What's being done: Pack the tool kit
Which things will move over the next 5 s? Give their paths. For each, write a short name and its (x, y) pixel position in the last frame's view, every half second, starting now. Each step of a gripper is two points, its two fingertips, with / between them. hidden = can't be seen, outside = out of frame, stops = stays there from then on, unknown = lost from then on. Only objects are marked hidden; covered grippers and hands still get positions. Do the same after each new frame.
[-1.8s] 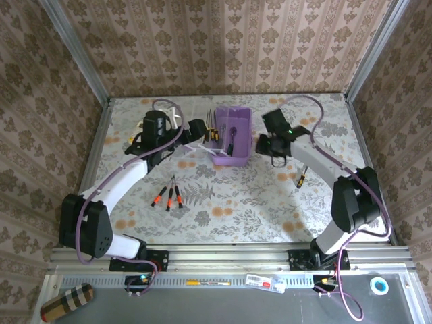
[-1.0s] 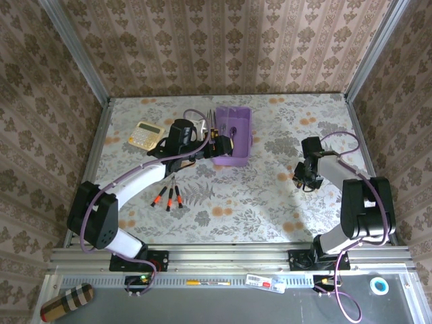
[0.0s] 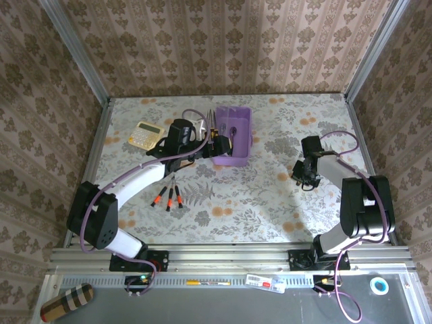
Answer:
yellow and black handled file: (302, 174) (300, 171) hidden hidden (220, 128) stops
robot's left gripper: (213, 148)/(230, 144) (211, 147)/(228, 144) (201, 141)/(218, 136) (181, 132)/(198, 124) (179, 131)/(196, 123) (179, 131)/(196, 123) (178, 131)/(194, 122) (178, 130)/(194, 122) (178, 129)/(194, 121) (167, 130)/(185, 122) (168, 119)/(188, 113)
robot's right gripper: (298, 178)/(301, 180) (296, 176)/(298, 177) (278, 160)/(280, 161) (237, 137)/(240, 137) (221, 132)/(223, 132) (220, 133)/(224, 133) (219, 131)/(224, 132) (220, 131)/(224, 132) (219, 132)/(226, 133) (234, 135)/(244, 137) (262, 155)/(275, 161)

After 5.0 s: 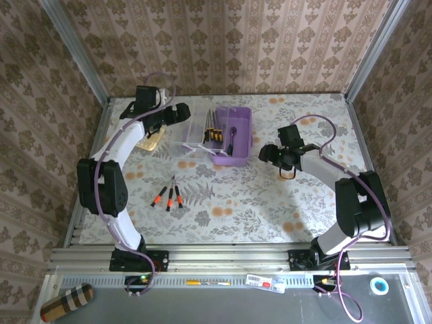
purple toolbox with clear lid: (215, 134) (215, 134) (221, 136) (232, 142) (240, 146) stops
yellow and black handled file: (219, 130) (219, 130) (225, 130) (238, 136) (246, 140) stops
orange and black screwdriver: (160, 194) (160, 194) (160, 194) (160, 194) (160, 194) (160, 194) (160, 194) (160, 194) (159, 193) (156, 176) (207, 136)
robot's left gripper: (168, 120)/(187, 114) (169, 122)/(189, 119) (186, 126)/(204, 124) (205, 146)/(223, 146) (190, 133)/(212, 133) (147, 178)/(157, 176) (152, 194)/(165, 190) (156, 193)/(165, 191) (157, 193)/(159, 192) (154, 176)/(156, 175) (203, 134)/(205, 134)
robot's right gripper: (262, 155)/(276, 161) (248, 141)/(260, 146) (252, 145)/(259, 148) (270, 157)/(277, 160) (274, 164)/(283, 167) (247, 157)/(257, 158) (246, 160)/(257, 161) (247, 159)/(257, 161) (240, 162)/(251, 163) (237, 164)/(251, 166) (269, 158)/(285, 166)

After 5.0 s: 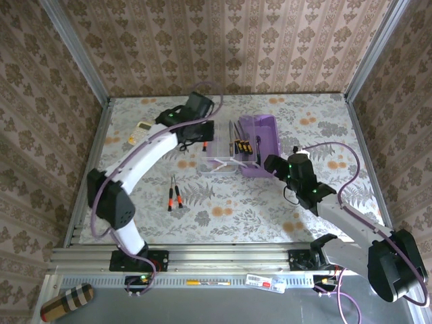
orange and black screwdriver: (207, 136) (229, 132) (230, 136) stops
orange and black screwdriver: (171, 196) (171, 196) (171, 196) (171, 196) (171, 196) (171, 196) (171, 196) (169, 196) (167, 191) (173, 168) (208, 136)
robot's left gripper: (204, 134)/(206, 134) (228, 130)/(229, 130) (229, 135)/(232, 134) (226, 135)/(236, 134) (173, 148)/(188, 147) (161, 195)/(172, 194) (163, 195)/(173, 193) (165, 197)/(172, 195) (166, 195)/(168, 195) (168, 166)/(169, 166) (210, 133)/(211, 133)
robot's right gripper: (269, 158)/(285, 166) (270, 159)/(287, 167) (270, 160)/(286, 168) (270, 160)/(286, 168) (258, 161)/(274, 166) (253, 166)/(269, 169) (253, 165)/(269, 169) (253, 166)/(269, 170) (252, 166)/(269, 170) (247, 165)/(263, 168) (249, 163)/(266, 166)

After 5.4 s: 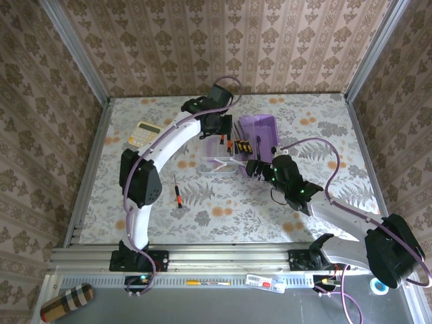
robot's left gripper: (223, 129)/(224, 129) (225, 136)/(227, 136) (229, 136)/(230, 136) (227, 137)/(232, 137) (225, 137)/(233, 136) (224, 136)/(233, 136) (220, 136)/(232, 135) (176, 161)/(189, 159) (168, 192)/(179, 190) (172, 195)/(180, 193) (174, 193)/(176, 193)
robot's right gripper: (250, 162)/(266, 165) (250, 163)/(267, 166) (250, 163)/(267, 166) (250, 163)/(267, 166) (250, 163)/(267, 166) (250, 163)/(267, 166) (250, 163)/(267, 166) (240, 167)/(256, 168) stops

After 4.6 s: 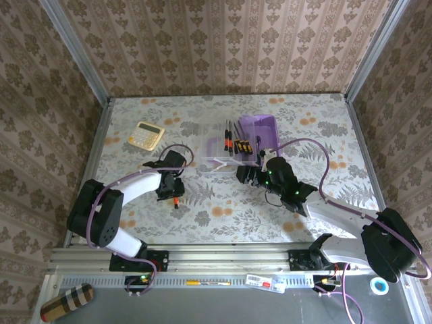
orange and black screwdriver: (175, 194) (176, 191) (179, 178) (189, 154) (211, 139) (226, 133) (225, 135) (224, 137) (220, 138) stops
robot's left gripper: (172, 195)/(178, 194) (174, 191)/(176, 190) (179, 178)/(180, 178) (189, 148)/(191, 148) (218, 129)/(219, 129) (224, 133)/(226, 133) (223, 135)/(225, 135) (221, 136)/(226, 137) (220, 135)/(226, 135) (189, 141)/(195, 141) (177, 161)/(184, 159)
robot's right gripper: (239, 168)/(255, 168) (239, 168)/(255, 168) (240, 167)/(256, 168) (242, 166)/(259, 167) (247, 162)/(265, 164) (249, 162)/(267, 164) stops

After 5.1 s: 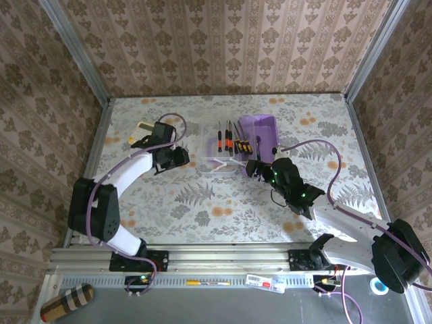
purple toolbox with clear lid: (240, 146) (240, 146) (239, 146) (235, 147) (228, 147) (224, 149) (219, 151) (215, 152) (215, 153) (220, 153) (225, 154)
yellow and black handled file: (246, 140) (246, 140) (245, 140) (243, 141) (238, 142) (234, 144) (230, 147) (228, 149) (231, 150) (235, 152) (237, 154)
orange and black screwdriver: (230, 140) (230, 140) (230, 140) (227, 141) (223, 142) (221, 143) (218, 145) (218, 146) (224, 147) (230, 147) (234, 148)
orange and black screwdriver: (227, 137) (227, 137) (226, 137) (224, 137) (220, 139) (217, 141) (215, 142) (214, 144) (220, 145) (227, 146) (231, 148)
orange and black screwdriver: (219, 138) (219, 138) (219, 138) (216, 139) (212, 140) (210, 141) (208, 143) (207, 144) (213, 145) (220, 146) (223, 147)
robot's left gripper: (180, 162)/(186, 160) (193, 157)/(199, 155) (199, 156)/(201, 155) (195, 153)/(196, 153) (187, 155)/(188, 155) (178, 157)/(179, 157) (174, 157)/(175, 157) (174, 150)/(174, 150) (180, 144)/(183, 144) (192, 140)/(197, 140) (208, 139)/(214, 140)
robot's right gripper: (251, 161)/(269, 164) (253, 161)/(272, 164) (258, 159)/(276, 163) (280, 151)/(298, 159) (272, 159)/(284, 165) (267, 162)/(279, 168) (262, 163)/(274, 169) (256, 166)/(268, 171) stops

